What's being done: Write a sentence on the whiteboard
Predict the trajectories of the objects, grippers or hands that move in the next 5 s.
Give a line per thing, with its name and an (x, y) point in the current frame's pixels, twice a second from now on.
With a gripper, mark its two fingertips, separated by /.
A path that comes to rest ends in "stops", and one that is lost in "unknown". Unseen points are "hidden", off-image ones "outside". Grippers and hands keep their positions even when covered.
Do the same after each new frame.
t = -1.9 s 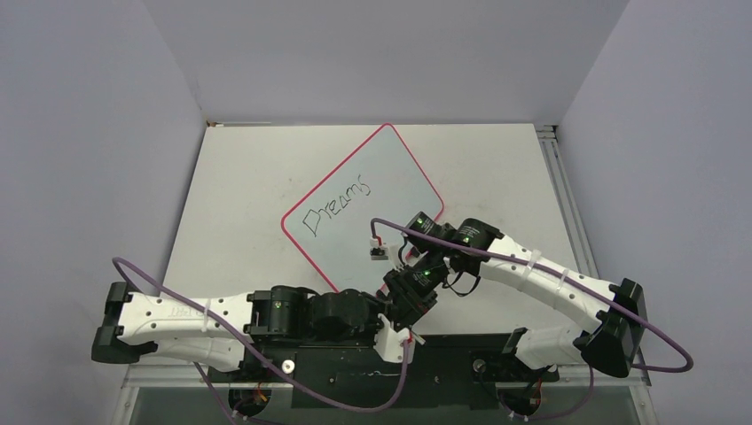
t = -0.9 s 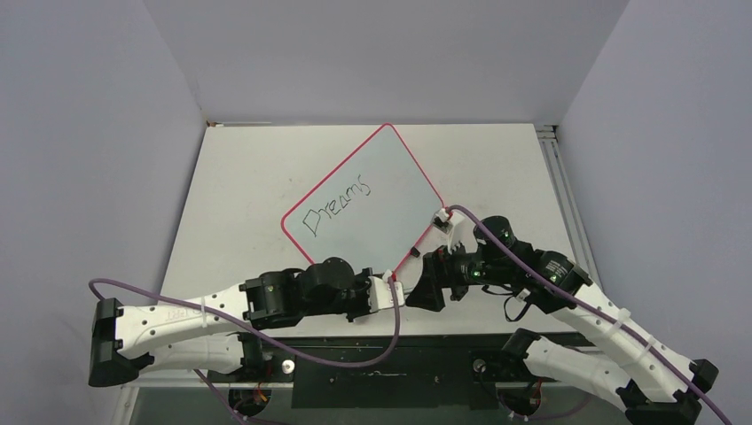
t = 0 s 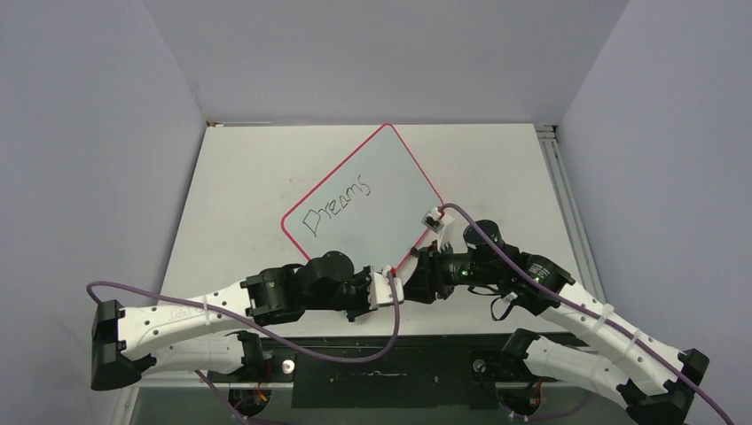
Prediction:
white marker pen: (407, 289) (407, 289) (408, 286) (415, 269) (418, 235) (413, 225) (409, 214) (409, 216) (411, 217) (415, 216) (418, 215)
robot's left gripper: (388, 297)/(389, 301) (388, 298)/(389, 302) (388, 298)/(388, 301) (378, 254)/(389, 292) (336, 182)/(362, 211) (296, 156)/(323, 170) (292, 156)/(316, 163) (319, 164)/(335, 167) (337, 170)/(340, 171) (338, 176)/(339, 176) (332, 185)/(333, 185)
robot's right gripper: (399, 295)/(406, 289) (399, 297)/(403, 293) (399, 297)/(402, 294) (414, 268)/(419, 265) (422, 230)/(427, 228) (424, 209)/(428, 207) (413, 214)/(417, 211) (412, 216)/(416, 213) (414, 217)/(417, 215) (420, 218)/(423, 215) (422, 218)/(426, 216)

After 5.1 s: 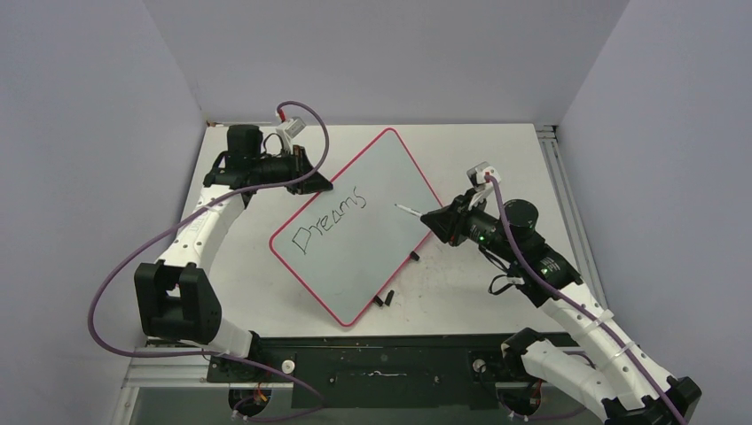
white marker pen: (419, 215) (412, 200) (404, 194) (400, 192) (397, 191) (395, 191) (396, 198) stops
robot's right gripper: (423, 216)/(427, 213) (415, 201)/(419, 198) (403, 196)/(407, 193) (401, 193)/(405, 190) (396, 190)/(400, 187) (396, 192)/(400, 189) stops

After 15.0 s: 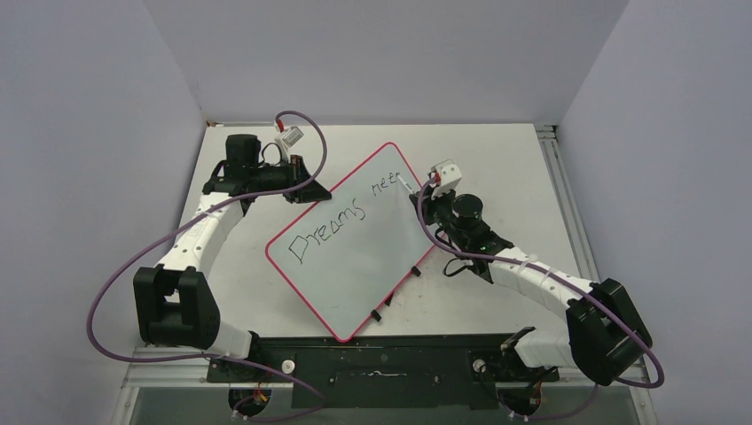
white marker pen: (412, 193) (415, 197) (413, 190) (410, 183) (412, 191) (415, 192) (417, 190) (429, 191) (439, 196) (444, 202) (441, 209)
robot's left gripper: (330, 194)/(331, 195) (330, 194)/(331, 195) (330, 194)/(331, 195) (330, 194)/(331, 195) (330, 194)/(331, 195) (330, 194)/(331, 195) (330, 194)/(331, 195) (329, 196)/(333, 197) (325, 196)/(336, 200) (306, 184)/(328, 193) (254, 173)/(291, 178)
robot's right gripper: (411, 195)/(416, 193) (414, 198)/(418, 196) (411, 191)/(416, 189) (407, 183)/(412, 181) (411, 196)/(415, 194) (414, 197)/(419, 195) (416, 198)/(421, 196) (429, 193)/(434, 191) (438, 199)/(443, 197) (444, 206)/(449, 204) (439, 212)/(445, 209)

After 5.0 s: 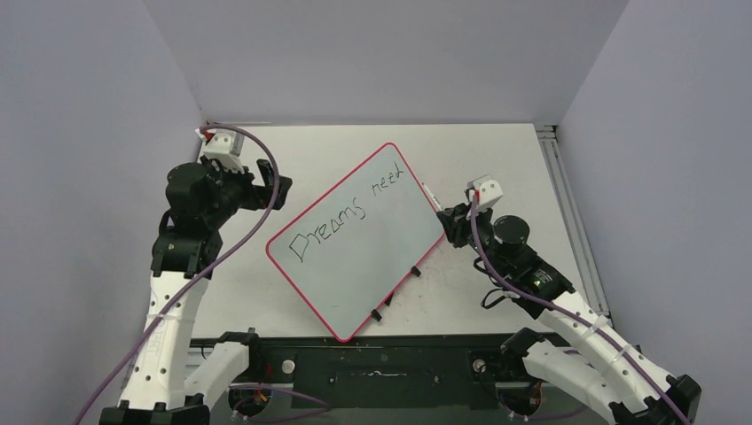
white marker pen: (441, 209) (396, 253) (361, 285) (352, 294) stops
robot's left gripper: (254, 174)/(290, 179) (240, 230)/(278, 230) (265, 264)/(295, 260) (275, 269)/(297, 265) (277, 271)/(294, 267) (279, 271)/(292, 268) stops
robot's right gripper: (439, 212)/(444, 210) (397, 251)/(400, 246) (362, 288)/(365, 283) (351, 298)/(354, 293) (350, 301)/(353, 295) (350, 300)/(353, 295) (346, 300)/(350, 294) (345, 304)/(348, 298) (345, 308)/(348, 303) (350, 303)/(353, 298) (347, 300)/(351, 295)

